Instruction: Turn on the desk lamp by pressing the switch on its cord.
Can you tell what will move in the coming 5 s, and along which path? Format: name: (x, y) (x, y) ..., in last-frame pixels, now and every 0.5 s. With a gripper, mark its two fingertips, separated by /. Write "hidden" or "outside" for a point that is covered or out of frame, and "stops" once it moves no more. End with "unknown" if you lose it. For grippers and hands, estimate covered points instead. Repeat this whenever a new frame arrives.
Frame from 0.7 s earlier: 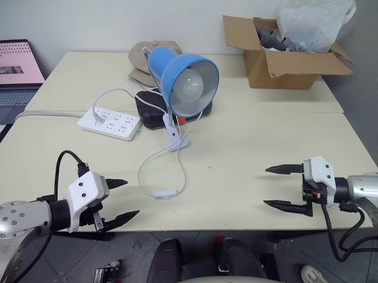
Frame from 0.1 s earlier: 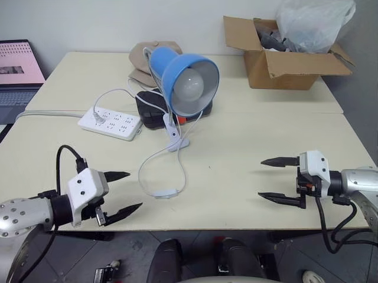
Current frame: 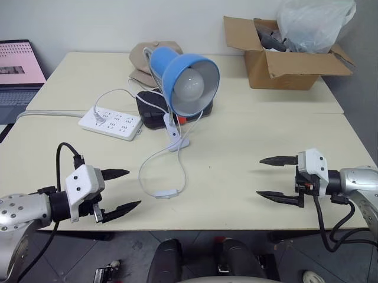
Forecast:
white inline cord switch: (166, 193) (166, 193) (166, 193) (166, 192) (166, 191) (166, 190) (168, 189) (172, 188) (191, 179) (214, 165) (214, 165)
left gripper: (130, 172)/(142, 200) (142, 174)/(148, 204) (154, 177)/(155, 207) (161, 179)/(161, 202) (164, 183)/(164, 197) (167, 185)/(166, 197) (164, 184)/(163, 200) (168, 184)/(167, 195) (185, 175)/(186, 183) (206, 161)/(208, 170) (206, 161)/(208, 170)
right gripper: (259, 162)/(256, 192) (255, 163)/(251, 193) (251, 165)/(246, 195) (248, 165)/(243, 195) (243, 163)/(239, 195) (240, 162)/(237, 195) (240, 162)/(237, 195) (241, 162)/(238, 195) (240, 159)/(236, 191) (232, 153)/(227, 183) (218, 150)/(215, 179)

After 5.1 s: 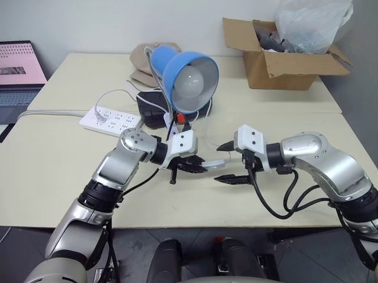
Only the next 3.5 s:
left gripper: (206, 161)/(208, 170) (206, 160)/(209, 170) (207, 161)/(209, 170) (207, 162)/(209, 171) (207, 162)/(209, 171) (206, 159)/(208, 167) (211, 154)/(212, 166) (204, 157)/(202, 182)
right gripper: (216, 150)/(214, 179) (216, 156)/(215, 180) (214, 153)/(214, 179) (213, 150)/(213, 177) (216, 145)/(216, 174) (241, 138)/(236, 170) (246, 149)/(237, 179) (250, 144)/(240, 175)

